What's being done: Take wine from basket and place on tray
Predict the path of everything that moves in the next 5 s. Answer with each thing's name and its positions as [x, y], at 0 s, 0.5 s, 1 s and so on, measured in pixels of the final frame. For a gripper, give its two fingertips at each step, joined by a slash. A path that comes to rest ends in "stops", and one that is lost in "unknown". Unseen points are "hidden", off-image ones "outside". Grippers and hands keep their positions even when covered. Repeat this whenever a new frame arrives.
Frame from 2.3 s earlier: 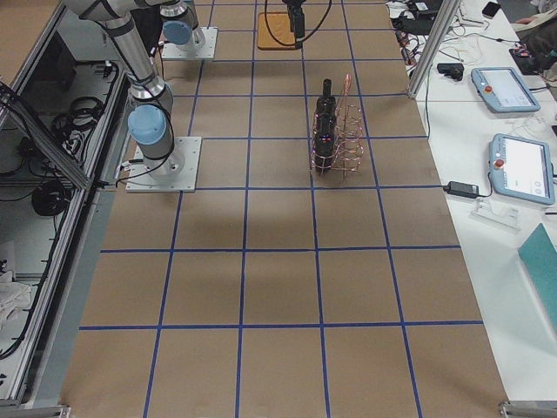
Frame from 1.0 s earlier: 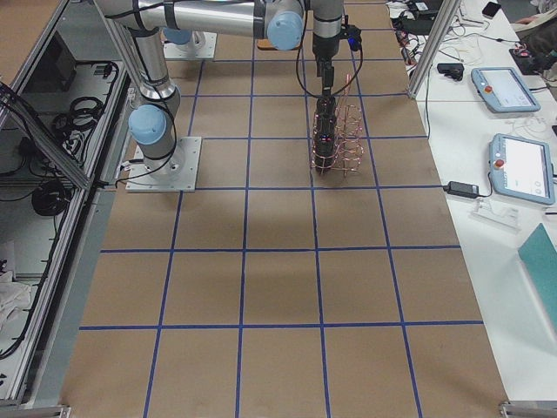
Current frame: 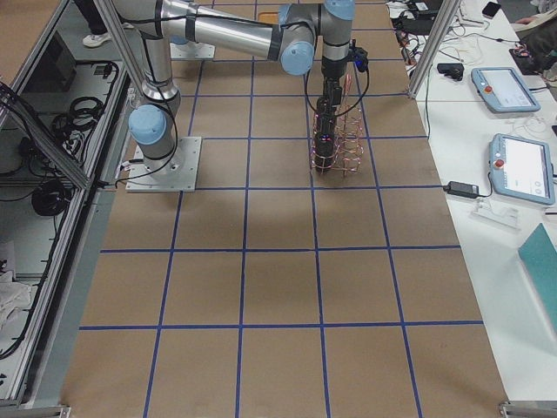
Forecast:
dark wine bottle: [325, 130] [325, 129] [325, 129] [320, 117] [309, 90] [298, 66] [290, 55] [287, 58] stops
robot's right gripper: [329, 96]/[333, 111] [329, 101]/[333, 112] [330, 104]/[332, 110] [331, 93]/[333, 99] [319, 62]/[321, 68] [300, 35]/[300, 41] [293, 29]/[291, 34] [289, 32]/[288, 36] [287, 36]/[285, 41] [298, 24]/[295, 38] [316, 32]/[319, 48]

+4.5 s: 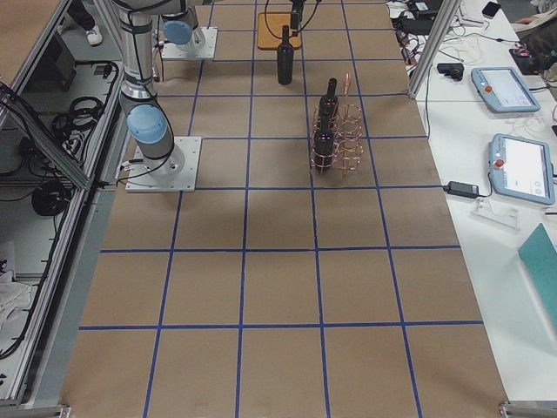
dark wine bottle: [285, 59] [285, 59] [285, 59] [285, 59] [286, 55] [288, 50] [285, 39] [279, 23] [274, 9] [274, 10] [274, 13]
robot's left gripper: outside outside [290, 12]/[290, 25] [284, 26]/[284, 39] [284, 32]/[285, 39] [287, 29]/[287, 33] [290, 3]/[288, 8] outside outside stops
robot's right gripper: [299, 24]/[296, 38] [316, 32]/[319, 49] [308, 38]/[313, 55] [304, 42]/[309, 59] [303, 44]/[308, 61] stops

